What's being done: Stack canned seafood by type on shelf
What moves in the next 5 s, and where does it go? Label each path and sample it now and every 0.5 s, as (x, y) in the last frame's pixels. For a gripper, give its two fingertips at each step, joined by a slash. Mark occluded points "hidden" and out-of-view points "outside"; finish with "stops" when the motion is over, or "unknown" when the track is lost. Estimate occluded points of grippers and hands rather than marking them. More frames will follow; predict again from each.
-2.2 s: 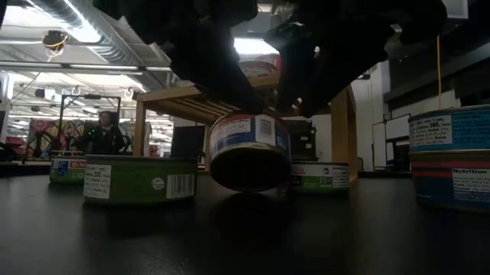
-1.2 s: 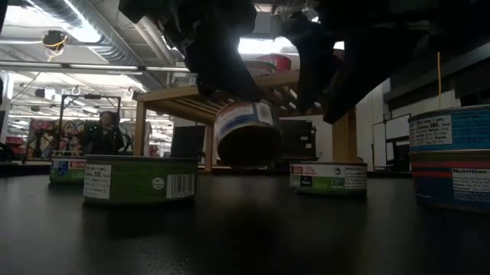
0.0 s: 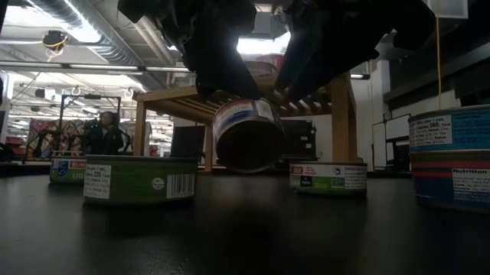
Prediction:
blue and red seafood can: (248, 136) (248, 136) (247, 137) (248, 136) (248, 136) (247, 128) (245, 93) (242, 58) (242, 35) (244, 30) (247, 41)
left gripper: (259, 100)/(243, 102) (259, 100)/(243, 103) (259, 101)/(243, 103) (259, 100)/(239, 102) (259, 100)/(235, 101) (253, 94)/(227, 94) (218, 65)/(206, 61) (184, 36)/(185, 28) (163, 19)/(172, 8) outside outside
right gripper: (291, 102)/(279, 90) (284, 116)/(274, 97) (278, 131)/(269, 103) (272, 136)/(268, 102) (267, 140)/(266, 100) (262, 136)/(264, 92) (258, 99)/(259, 58) (255, 62)/(254, 24) (253, 38)/(252, 3) (256, 33)/(253, 3) (260, 46)/(256, 20)

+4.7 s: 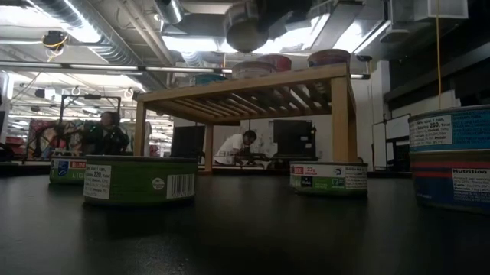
blue and red seafood can: (246, 28) (249, 45) (249, 48) (247, 47) (248, 47) (250, 48) (250, 50) (251, 53) stops
right gripper: (256, 31)/(254, 2) (263, 51)/(259, 25) (264, 56)/(259, 28) (264, 56)/(258, 27) (265, 56)/(260, 28) (268, 56)/(262, 29) (269, 55)/(260, 31) (271, 54)/(258, 34) (278, 37)/(263, 24) outside outside

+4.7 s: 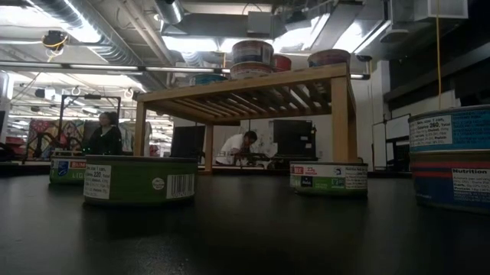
left gripper: outside (96, 2)/(139, 20) (95, 62)/(141, 53) (113, 78)/(152, 63) (123, 75)/(159, 60) (123, 76)/(160, 60) (123, 75)/(160, 60) (137, 58)/(166, 51) (157, 32)/(176, 39) outside outside
right gripper: outside outside (337, 17)/(325, 11) (405, 48)/(397, 38) (464, 82)/(454, 71) (487, 122)/(466, 111) (488, 121)/(467, 111) (488, 121)/(467, 111) (488, 121)/(467, 111) (488, 121)/(467, 111) (484, 121)/(463, 111)

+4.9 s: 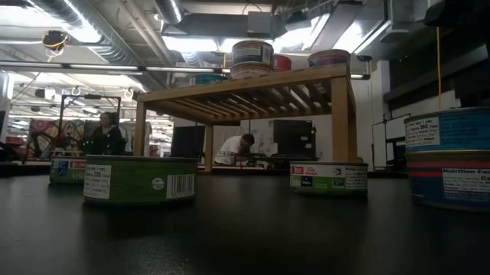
light blue seafood can: (458, 131) (434, 131) (412, 130) (402, 121) (395, 115) (381, 111) (366, 108) (354, 95) (344, 78) (308, 58) (255, 18)
blue and red seafood can: (460, 181) (436, 180) (415, 179) (407, 179) stops
left gripper: outside outside outside (295, 8)/(291, 0) (333, 67)/(339, 41) (350, 101)/(359, 63) (351, 112)/(355, 61) (346, 104)/(344, 45) (338, 86)/(332, 23) (307, 67)/(296, 9) (256, 26)/(247, 1)
right gripper: (488, 121)/(467, 111) (458, 123)/(446, 112) (431, 121)/(427, 110) (420, 103)/(416, 93) (414, 90)/(407, 81) (396, 83)/(390, 74) (376, 76)/(370, 68) (365, 55)/(358, 47) (357, 25)/(350, 17) (325, 4)/(315, 2) outside

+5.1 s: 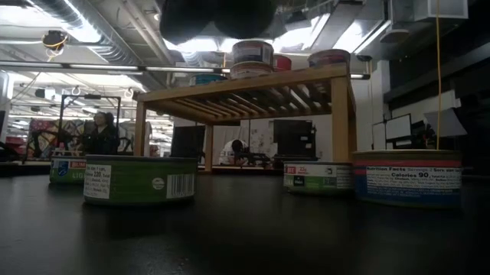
light blue seafood can: (244, 9) (215, 38) (205, 56) (207, 62) (208, 64) (209, 66) (210, 69) stops
left gripper: (245, 17)/(237, 0) (218, 42)/(212, 23) (211, 61)/(205, 39) (215, 67)/(208, 45) (216, 68)/(210, 48) (217, 67)/(213, 50) (217, 67)/(218, 57) (213, 51)/(216, 40) (202, 24)/(209, 17) (180, 26)/(194, 28) (183, 57)/(204, 56)

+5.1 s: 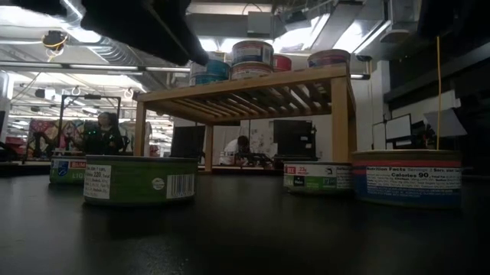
blue and red seafood can: (407, 179) (407, 179) (405, 179) (389, 176) (379, 171) (363, 177) (334, 180) (279, 120) (228, 110) (205, 106) (197, 103)
green tuna can: (140, 180) (140, 180) (140, 180) (140, 180) (140, 180) (140, 180) (140, 180) (140, 180) (138, 180) (129, 180) (127, 180)
left gripper: (185, 64)/(207, 63) (185, 91)/(208, 85) (182, 91)/(207, 84) (184, 87)/(209, 81) (184, 69)/(215, 68) (163, 65)/(207, 63) (143, 86)/(199, 70) (90, 44)/(168, 27) (141, 52)/(191, 37) (142, 56)/(191, 38) (139, 64)/(187, 40)
right gripper: (467, 27)/(426, 38) (469, 153)/(425, 122) (444, 180)/(420, 151) (418, 167)/(412, 151) (407, 155)/(401, 143) (388, 160)/(381, 145) (351, 158)/(345, 144) (292, 60)/(290, 52) (236, 55)/(238, 48) (210, 49)/(213, 43) (198, 47)/(202, 41)

